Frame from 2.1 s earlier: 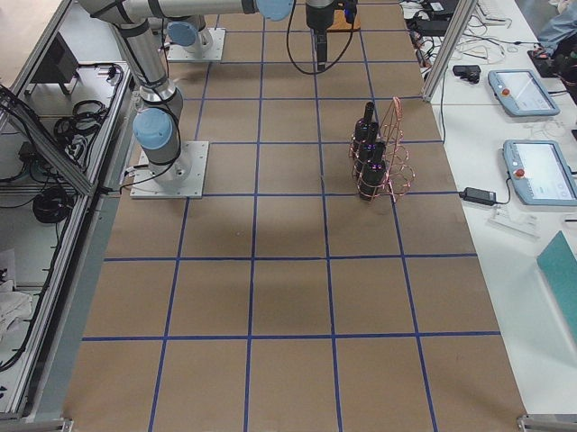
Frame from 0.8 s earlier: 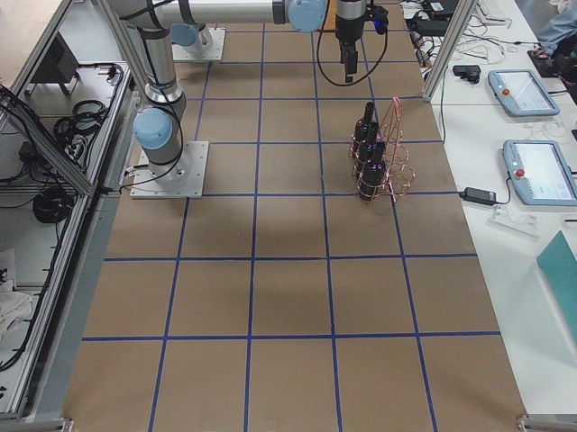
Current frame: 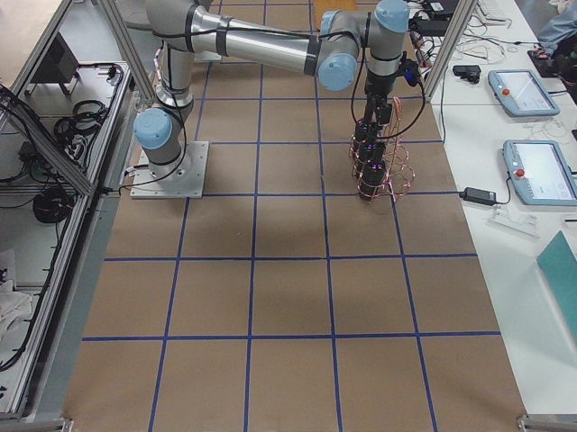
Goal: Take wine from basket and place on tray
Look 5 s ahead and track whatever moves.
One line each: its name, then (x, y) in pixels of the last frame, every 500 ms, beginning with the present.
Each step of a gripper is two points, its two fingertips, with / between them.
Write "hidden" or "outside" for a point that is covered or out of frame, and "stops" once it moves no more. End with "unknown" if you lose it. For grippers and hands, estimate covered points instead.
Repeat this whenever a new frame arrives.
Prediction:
dark wine bottle: (368, 154) (368, 153) (368, 153) (363, 147) (342, 123) (321, 100) (310, 81) (301, 65) (293, 48) stops
robot's right gripper: (370, 110)/(379, 129) (373, 122)/(380, 140) (373, 129)/(377, 139) (375, 123)/(378, 130) (359, 92)/(361, 99) (325, 69)/(325, 75) (313, 49)/(312, 54) (303, 35)/(302, 39) (293, 22)/(290, 27) stops

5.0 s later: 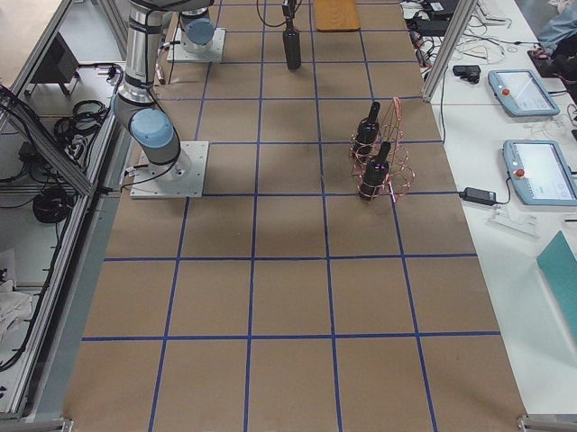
robot's left gripper: outside outside outside outside outside outside outside/(299, 6) (295, 5)/(295, 17) (293, 12)/(293, 23) (291, 15)/(292, 26) (291, 18)/(291, 26)
robot's right gripper: (292, 20)/(290, 24) (291, 20)/(289, 24) (292, 18)/(289, 24) (293, 11)/(290, 19) (311, 25)/(311, 37) (318, 50)/(322, 67) (321, 53)/(325, 72) (325, 43)/(329, 61) (322, 38)/(324, 55) stops

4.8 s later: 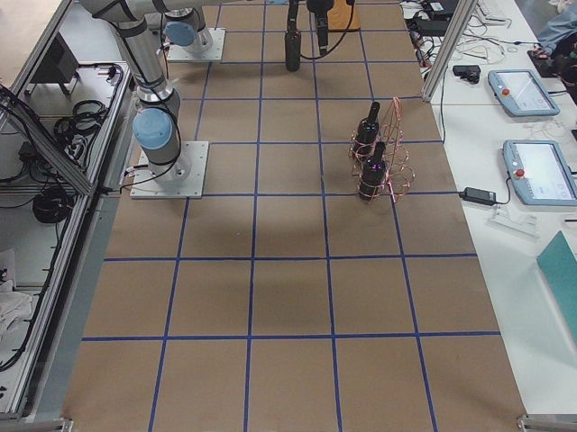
dark wine bottle: (293, 47) (296, 44) (299, 40) hidden hidden (337, 3) stops
robot's left gripper: (291, 17)/(292, 26) (291, 21)/(292, 25) (294, 18)/(294, 22) outside/(307, 3) outside outside outside outside outside outside outside
robot's right gripper: (322, 37)/(324, 55) (326, 42)/(327, 60) (325, 43)/(326, 61) (325, 42)/(326, 60) (325, 42)/(326, 60) (325, 42)/(326, 60) (325, 44)/(326, 62) (321, 49)/(321, 67) (314, 50)/(314, 68) stops

